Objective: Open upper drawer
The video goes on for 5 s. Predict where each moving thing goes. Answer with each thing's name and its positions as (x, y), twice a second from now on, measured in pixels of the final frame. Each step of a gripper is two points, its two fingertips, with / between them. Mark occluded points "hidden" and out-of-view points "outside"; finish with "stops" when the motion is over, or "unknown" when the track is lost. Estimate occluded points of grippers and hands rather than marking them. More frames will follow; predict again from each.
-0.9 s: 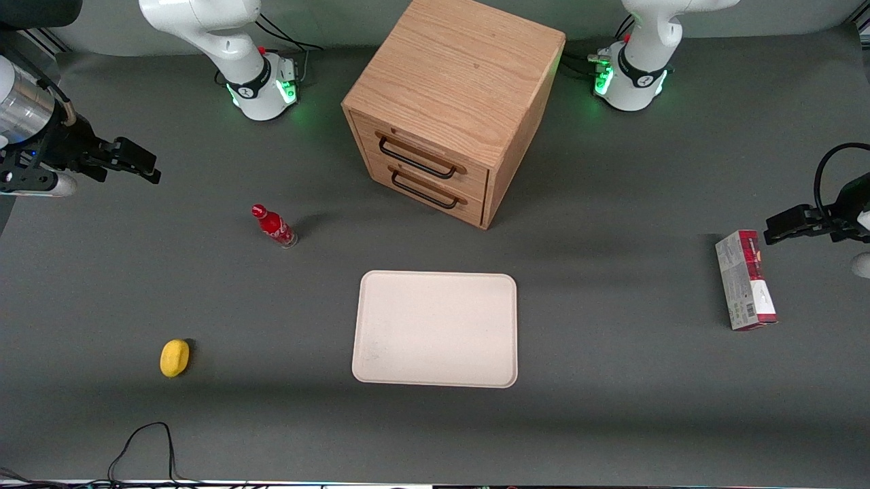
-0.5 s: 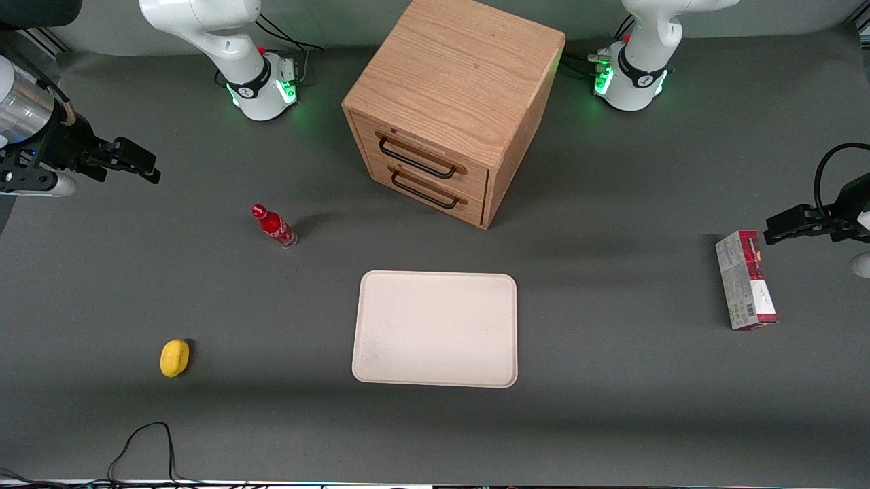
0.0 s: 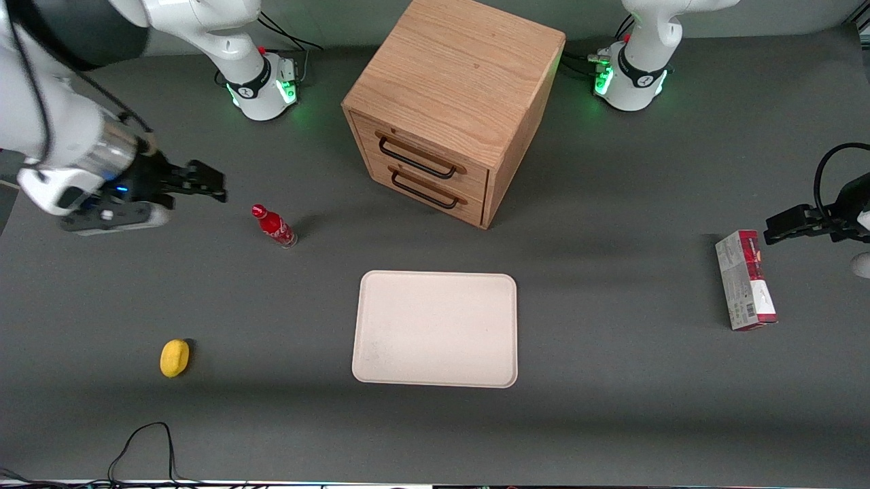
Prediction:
wooden upper drawer with black handle: (446, 105) (446, 105) (446, 105) (446, 105) (444, 107) (440, 114) (421, 147) (402, 180) (392, 198) (389, 204) (389, 204)
left gripper: (226, 197)/(223, 178) (340, 144)/(318, 126) (373, 148)/(355, 134) (405, 151)/(391, 142) (424, 158)/(412, 151) (423, 167)/(412, 162) (399, 203)/(388, 197) (375, 239)/(364, 233) (357, 254)/(343, 245) (344, 253)/(324, 239) (283, 229)/(269, 215)

